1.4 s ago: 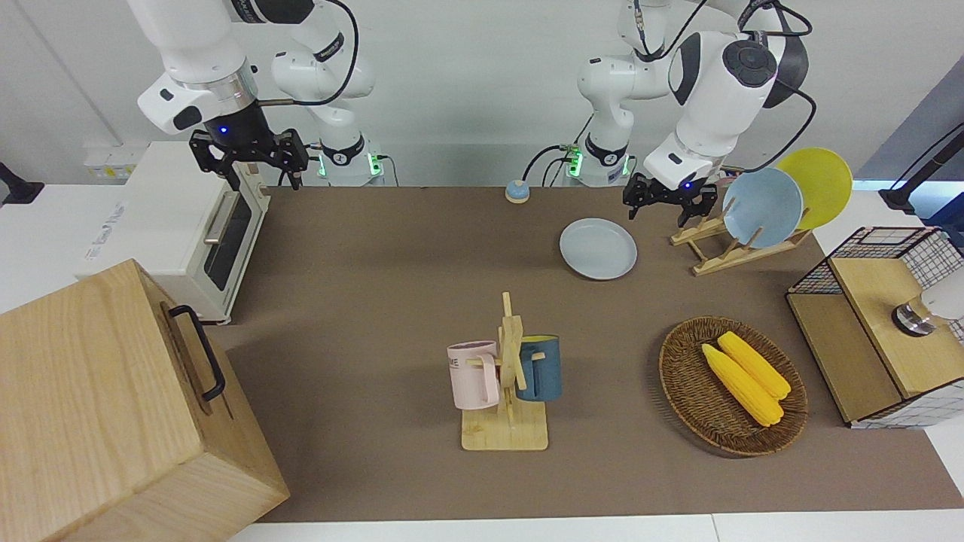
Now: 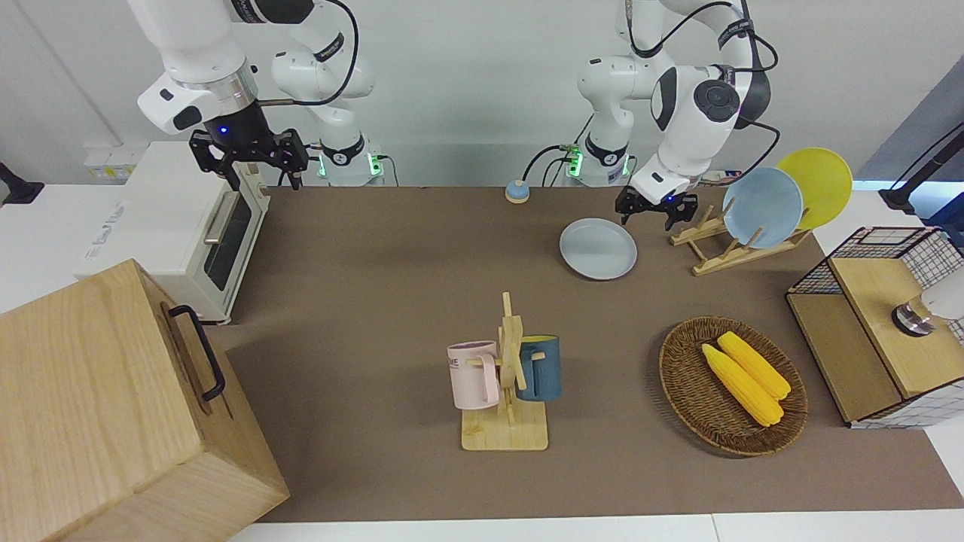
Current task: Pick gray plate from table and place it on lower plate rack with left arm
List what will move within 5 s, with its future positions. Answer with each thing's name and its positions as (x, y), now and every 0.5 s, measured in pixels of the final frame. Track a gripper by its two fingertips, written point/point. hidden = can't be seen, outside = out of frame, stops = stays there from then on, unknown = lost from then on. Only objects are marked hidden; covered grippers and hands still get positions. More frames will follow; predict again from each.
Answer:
robot's left gripper: (625, 222)/(665, 227) (620, 229)/(659, 234) (608, 234)/(645, 238) (608, 236)/(644, 239) (611, 236)/(647, 239) (611, 239)/(647, 241) (608, 244)/(642, 247) (607, 246)/(640, 248) (622, 250)/(627, 250) (623, 250)/(626, 250) (628, 239)/(631, 239)

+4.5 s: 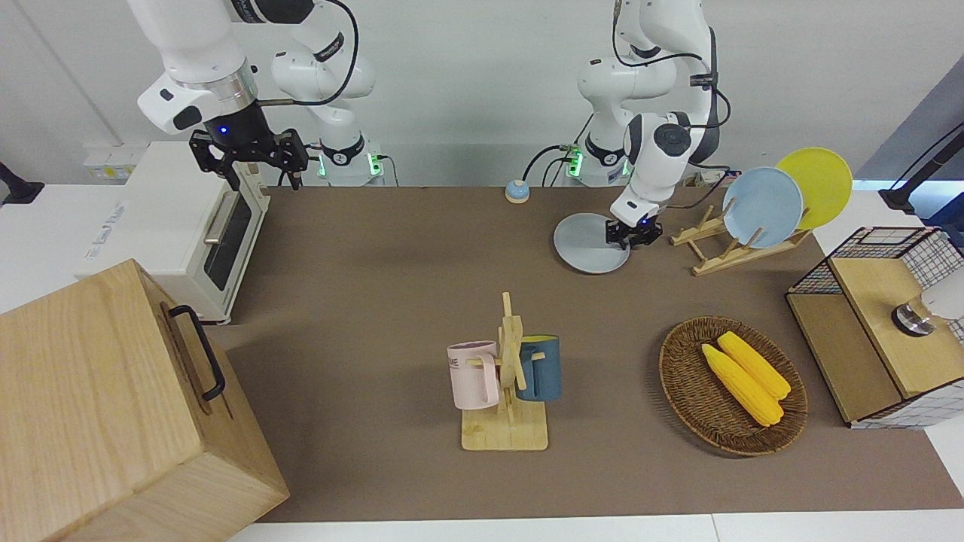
gray plate: (592, 242) (594, 237) (597, 229) (629, 206) (683, 185) (709, 180) (719, 190) (715, 208) (715, 222) (718, 228) (720, 231)
robot's left gripper: (623, 250)/(626, 250) (627, 240)/(630, 240) (630, 232)/(633, 232) (668, 196)/(672, 195) (720, 162)/(724, 161) (749, 137)/(753, 135) (748, 157)/(751, 154) (740, 176)/(742, 174) (737, 190)/(739, 188) (742, 197)/(745, 194) (743, 202)/(745, 199)

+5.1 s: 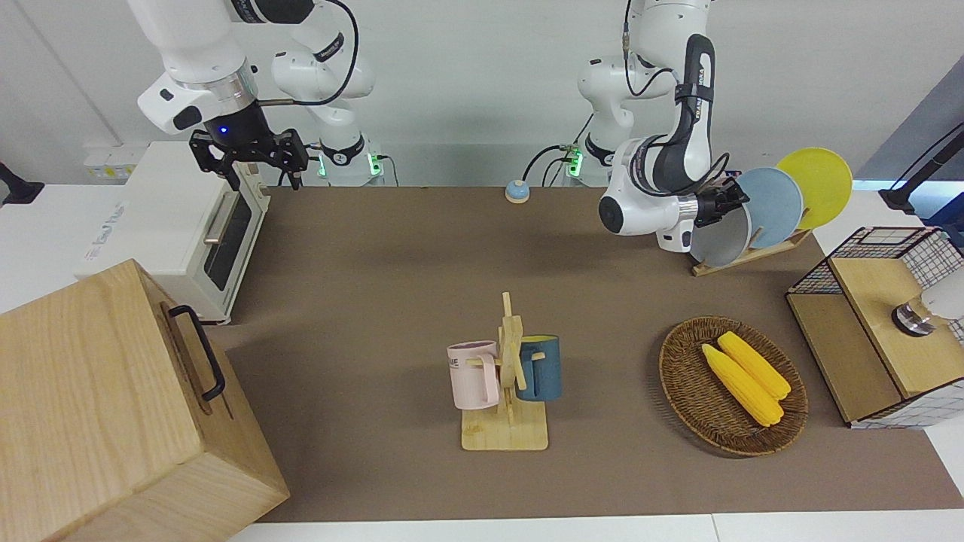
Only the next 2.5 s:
robot's left gripper: (743, 202)/(746, 199) (732, 213)/(755, 189) (724, 215)/(763, 188) (687, 207)/(731, 183) (650, 203)/(696, 193) (638, 210)/(685, 218)

